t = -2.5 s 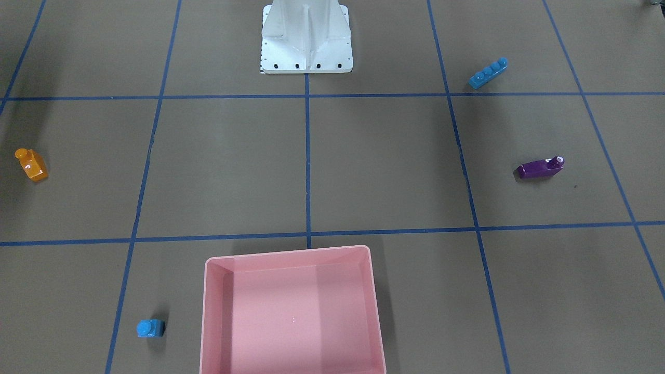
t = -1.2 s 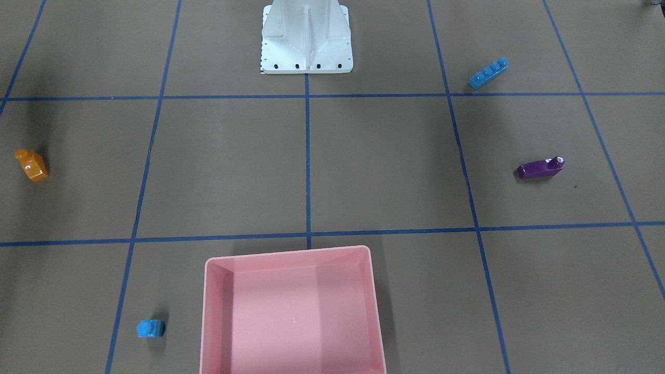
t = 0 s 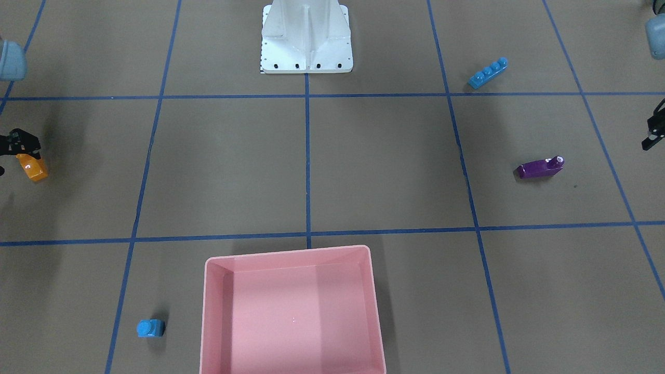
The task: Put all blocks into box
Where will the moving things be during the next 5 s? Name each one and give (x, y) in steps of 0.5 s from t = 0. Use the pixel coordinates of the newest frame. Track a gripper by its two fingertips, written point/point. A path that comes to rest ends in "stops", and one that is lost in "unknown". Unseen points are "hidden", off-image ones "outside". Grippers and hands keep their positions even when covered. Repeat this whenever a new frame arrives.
orange block: (32, 164) (29, 164) (26, 164) hidden hidden hidden hidden (64, 138) (84, 146) (119, 160) (161, 200)
robot's left gripper: outside/(645, 149) outside/(642, 147) outside/(639, 145) outside/(634, 146) (628, 164)/(586, 144) (598, 163)/(565, 139) (574, 172)/(547, 148) (568, 180)/(542, 156) (561, 180)/(536, 156) (551, 175)/(534, 157) (530, 156)/(520, 148)
robot's right gripper: (39, 156)/outside (52, 158)/(16, 171) (44, 159)/(29, 164) (11, 145)/outside outside outside (25, 138)/(7, 142) (72, 137)/(54, 141) (114, 146)/(95, 149) (142, 160)/(123, 163) (166, 190)/(146, 193)

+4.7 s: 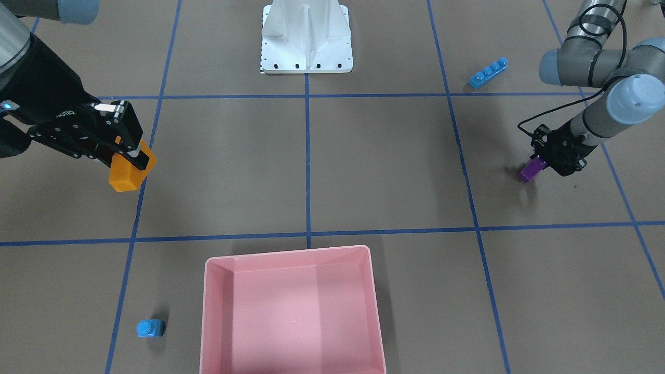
orange block: (131, 165) (177, 218) (223, 271) (245, 298) (243, 302) (242, 307) stops
purple block: (536, 166) (534, 160) (532, 154) (509, 169) (467, 201) (425, 233) (374, 269) (332, 299) (316, 313) (307, 322) (305, 325)
small blue block: (151, 328) (151, 328) (151, 328) (151, 328) (151, 328) (151, 328) (151, 328) (151, 328) (151, 328) (144, 333) (129, 342)
robot's left gripper: (543, 167)/(533, 157) (524, 152)/(515, 143) (532, 151)/(521, 142) (532, 157)/(521, 148) (505, 165)/(491, 157) (452, 203)/(435, 198) (356, 271)/(337, 268) (319, 290)/(301, 289) (314, 303)/(296, 302) (322, 304)/(287, 304) (320, 298)/(272, 297)
robot's right gripper: (146, 165)/(127, 168) (185, 216)/(165, 219) (246, 281)/(227, 284) (261, 294)/(243, 297) (251, 303)/(205, 310) (180, 310)/(128, 325) (160, 324)/(108, 337) (165, 335)/(116, 347) (171, 326)/(125, 337) (160, 328)/(138, 333) (147, 340)/(129, 344)

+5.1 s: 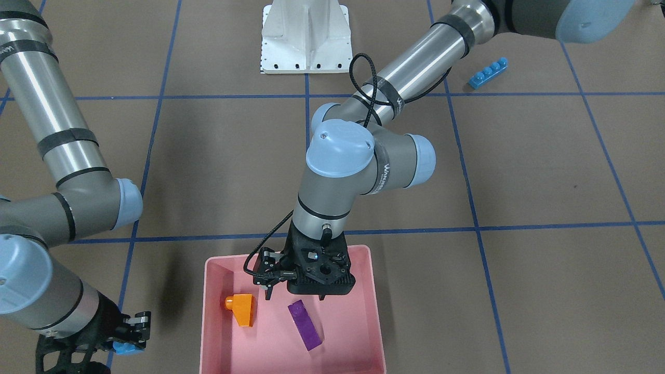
small blue block: (127, 344) (174, 332) (208, 326) (233, 324) (256, 324) (272, 335) (284, 344) stops
robot's left gripper: (319, 297)/(270, 296) (333, 269)/(280, 268) (425, 211)/(380, 202) (487, 152)/(449, 142) (495, 110)/(463, 96) (496, 85)/(467, 71) (493, 75)/(466, 60) (495, 75)/(469, 60) (496, 78)/(470, 63) (492, 76)/(470, 63) (483, 70)/(474, 65)
robot's right gripper: (144, 342)/(126, 347) (175, 333)/(155, 336) (249, 324)/(230, 327) (265, 323)/(247, 326) (268, 321)/(245, 325) (275, 317)/(226, 324) (250, 275)/(194, 278) (146, 209)/(87, 215) (63, 184)/(1, 192) outside outside

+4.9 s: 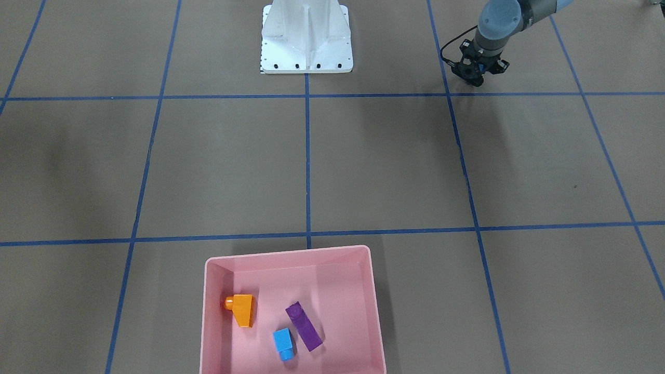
long blue studded block: (481, 70) (476, 77) (471, 85) (452, 126) (419, 196) (387, 264) (350, 290) (314, 316) (313, 334) (319, 351) (324, 366)
robot's left gripper: (484, 71)/(475, 66) (481, 58)/(471, 53) (472, 77)/(460, 71) (472, 108)/(458, 102) (442, 161)/(424, 157) (394, 266)/(374, 263) (324, 315)/(305, 313) (313, 317)/(295, 317) (320, 307)/(273, 304) (313, 301)/(266, 299) (305, 296)/(257, 293)

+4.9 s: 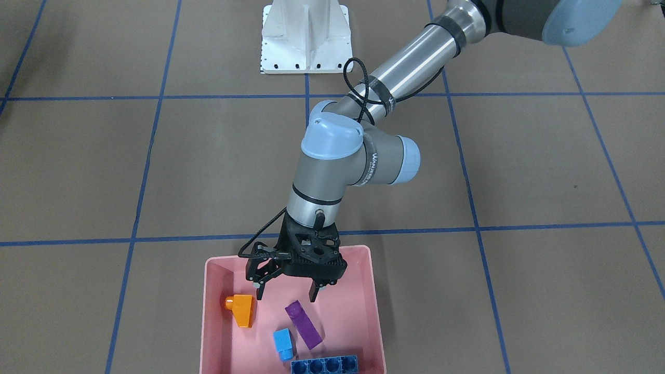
robot's left gripper: (306, 297)/(258, 294) (298, 289)/(250, 285) (292, 283)/(246, 278) (292, 281)/(245, 277) (290, 279)/(244, 274) (286, 275)/(240, 269) (282, 270)/(236, 264) (293, 267)/(244, 262) (413, 273)/(366, 274) (540, 252)/(497, 256) (603, 239)/(560, 245)
robot's right gripper: outside outside outside outside outside outside outside outside outside outside (70, 228)/(47, 233)

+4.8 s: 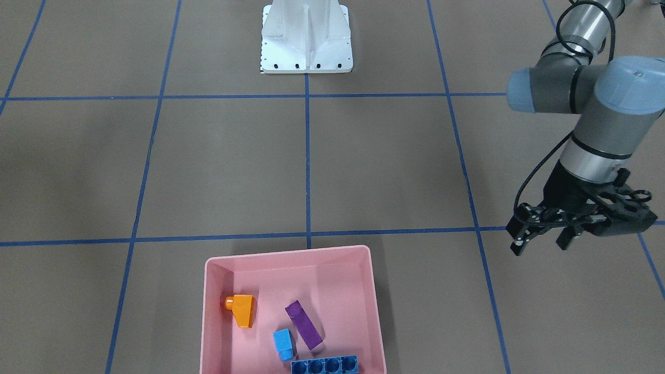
small blue block: (284, 344) (282, 350) (281, 356) (280, 362) stops
robot's left gripper: (583, 243)/(541, 248) (629, 234)/(585, 240) (660, 228)/(614, 234) outside/(618, 226) outside/(642, 187) outside/(662, 144) outside outside outside outside outside
robot's right gripper: outside (185, 267)/(165, 271) (267, 308)/(248, 311) (275, 302)/(220, 313) (153, 274)/(93, 287) (24, 214)/outside outside outside outside outside outside

